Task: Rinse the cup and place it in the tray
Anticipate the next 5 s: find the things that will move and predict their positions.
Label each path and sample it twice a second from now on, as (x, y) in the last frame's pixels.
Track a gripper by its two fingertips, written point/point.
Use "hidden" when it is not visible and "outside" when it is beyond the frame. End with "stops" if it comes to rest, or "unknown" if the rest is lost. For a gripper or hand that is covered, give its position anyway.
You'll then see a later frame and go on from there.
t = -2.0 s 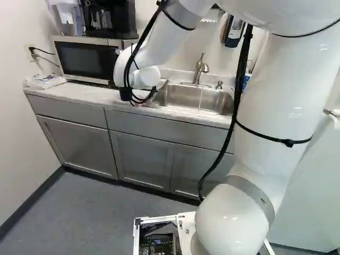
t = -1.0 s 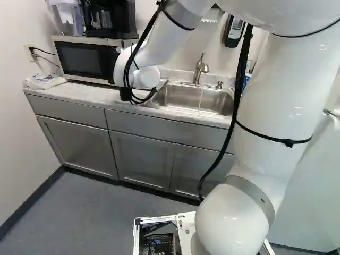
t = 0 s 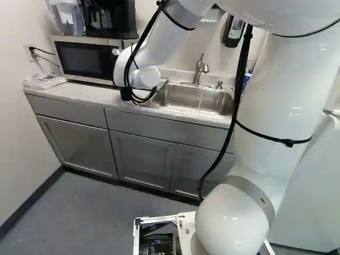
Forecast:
clear cup: (140, 95) (140, 95) (143, 90) (151, 84) (159, 79) (166, 77) (172, 77) (179, 78) (185, 79) (188, 79) (190, 79)
robot gripper: (133, 89)/(148, 91) (133, 88)/(148, 90) (136, 84)/(151, 87) (144, 78)/(159, 80) (151, 73)/(166, 75) (158, 71)/(173, 73) (165, 72)/(180, 74) (171, 73)/(186, 75) (178, 73)/(193, 75) (181, 73)/(196, 75) (183, 73)/(198, 75)

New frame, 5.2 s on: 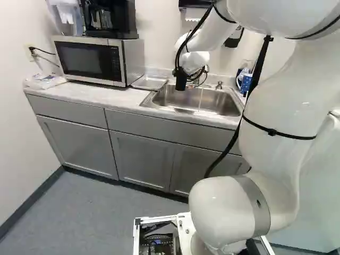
clear cup: (191, 79) (191, 79) (191, 83) (191, 87) (191, 92) (192, 95) (194, 95) (198, 95) (204, 95) (207, 95) (207, 95)
robot gripper: (184, 73)/(199, 75) (184, 74)/(199, 76) (184, 77)/(199, 79) (184, 81)/(199, 83) (184, 86)/(199, 88) (185, 89)/(200, 91) (187, 89)/(202, 91) (191, 89)/(206, 91) (197, 89)/(212, 91) (200, 89)/(215, 91) (200, 89)/(215, 91)

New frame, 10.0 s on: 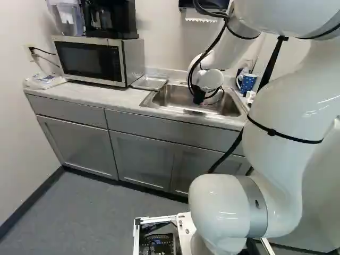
clear cup: (207, 95) (207, 95) (207, 95) (205, 95) (200, 96) (194, 96) (191, 94) (191, 90) (192, 85) (191, 84) (190, 83)
robot gripper: (200, 89)/(215, 91) (200, 89)/(215, 91) (200, 89)/(215, 91) (198, 90)/(213, 92) (193, 90)/(208, 92) (188, 90)/(202, 92) (184, 88)/(199, 90) (184, 84)/(199, 86) (185, 79)/(200, 81) (185, 77)/(199, 81) (185, 75)/(198, 81)

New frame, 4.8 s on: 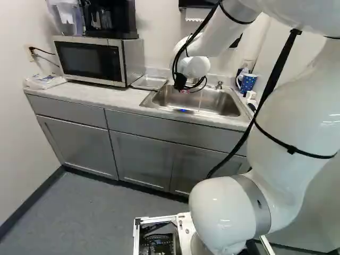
clear cup: (191, 83) (190, 81) (189, 79) (189, 77) (189, 75) (190, 74) stops
robot gripper: (185, 76)/(199, 81) (185, 74)/(197, 82) (186, 72)/(195, 82) (188, 69)/(193, 82) (191, 68)/(190, 81) (192, 68)/(189, 80) stops

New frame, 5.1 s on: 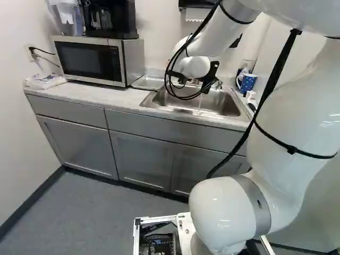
clear cup: (191, 72) (190, 73) (189, 75) (189, 77) (189, 79) (190, 81) (191, 83) (192, 84) (192, 83) (187, 79) (180, 75)
robot gripper: (195, 68)/(188, 79) (192, 68)/(189, 81) (191, 68)/(190, 81) (188, 69)/(193, 82) (187, 71)/(195, 82) (185, 73)/(197, 82) (185, 76)/(199, 81) (185, 78)/(200, 80) (185, 77)/(200, 79) (180, 73)/(195, 75) (173, 69)/(188, 71)

